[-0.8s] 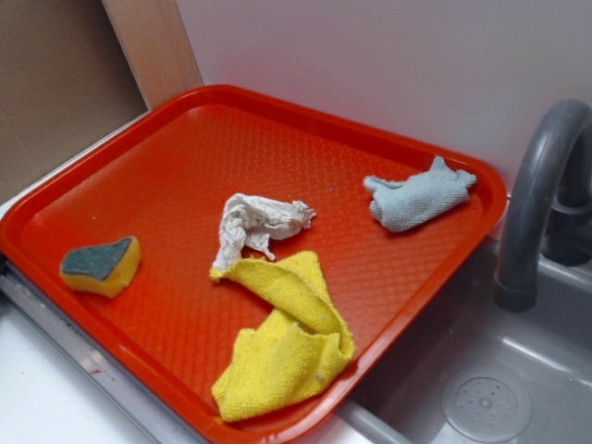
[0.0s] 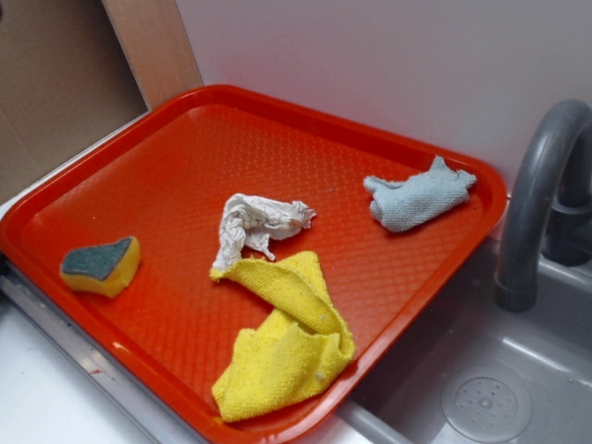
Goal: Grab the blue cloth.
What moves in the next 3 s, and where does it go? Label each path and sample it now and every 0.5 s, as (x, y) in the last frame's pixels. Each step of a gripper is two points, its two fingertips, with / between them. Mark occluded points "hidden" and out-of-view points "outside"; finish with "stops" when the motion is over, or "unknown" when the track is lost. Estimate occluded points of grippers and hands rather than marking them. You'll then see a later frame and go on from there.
blue cloth: (420, 196) (420, 196) (420, 196) (421, 197) (422, 197) (409, 194) (336, 154)
robot's right gripper: outside (145, 5)/(160, 35) (284, 38)/(304, 76) (377, 141)/(390, 186) (402, 196)/(407, 247) (398, 209)/(405, 239) (319, 157)/(331, 173)

